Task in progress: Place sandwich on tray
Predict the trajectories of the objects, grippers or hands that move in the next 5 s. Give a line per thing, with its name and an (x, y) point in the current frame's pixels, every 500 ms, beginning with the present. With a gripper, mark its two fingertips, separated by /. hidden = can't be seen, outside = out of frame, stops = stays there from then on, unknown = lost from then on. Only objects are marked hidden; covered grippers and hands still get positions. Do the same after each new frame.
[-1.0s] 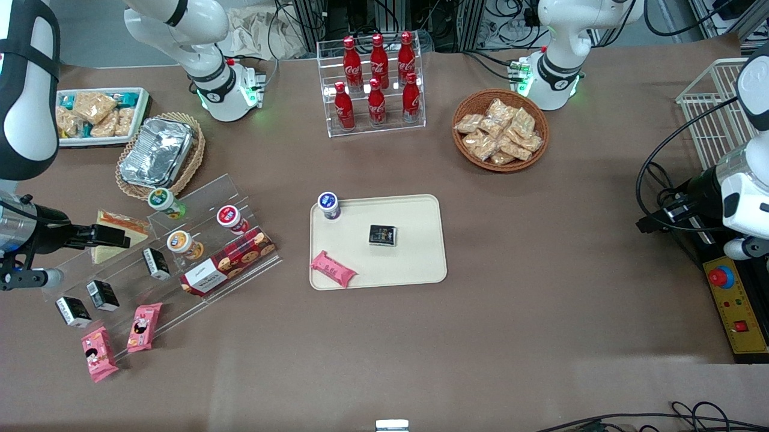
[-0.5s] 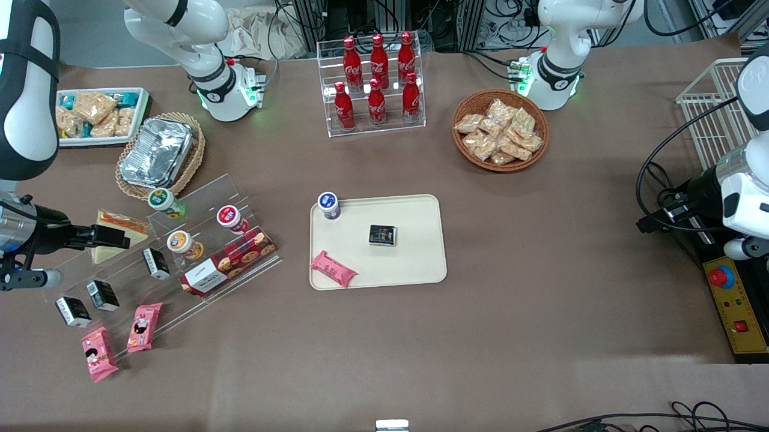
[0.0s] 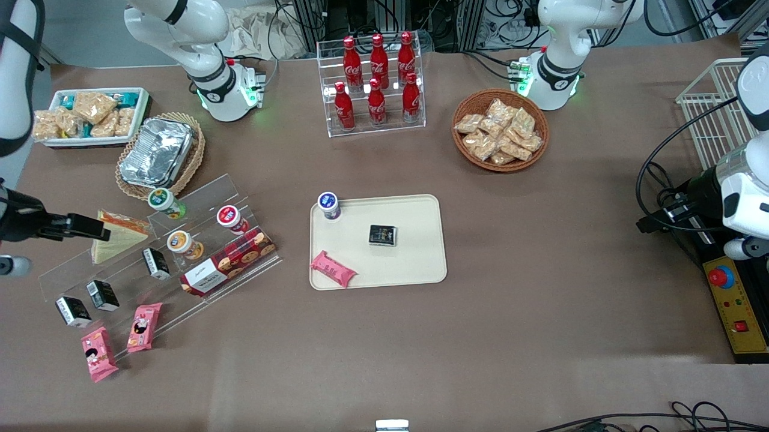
wrapped triangular sandwich: (117, 235) (117, 235) (117, 235) (117, 235) (117, 235) (117, 235) (117, 237) (114, 239) (103, 242) (92, 253) (149, 262)
gripper: (67, 237)/(108, 237) (40, 220)/(77, 230) (52, 214)/(79, 233) (76, 211)/(96, 234) (87, 217)/(104, 243) (94, 221)/(109, 245) (100, 227)/(109, 243) (104, 232)/(107, 238) (86, 236)/(89, 240) (74, 247)/(78, 250) (131, 253)/(137, 254)

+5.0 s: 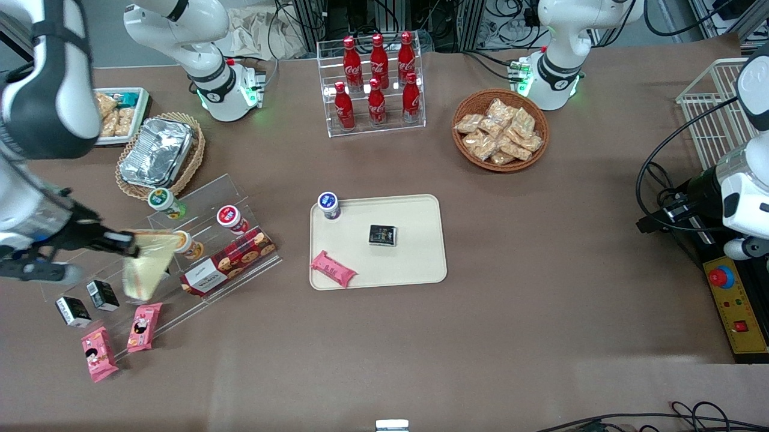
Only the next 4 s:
wrapped triangular sandwich: (149, 262) (238, 246) (317, 255) (361, 259) (384, 260) (388, 259) (382, 264) (376, 269) (375, 269)
gripper: (131, 253)/(137, 254) (223, 235)/(230, 233) (305, 234)/(311, 232) (345, 245)/(349, 241) (389, 243)/(392, 240) (388, 255)/(390, 250) (383, 260)/(389, 251) (343, 272)/(369, 248) (281, 263)/(317, 244)

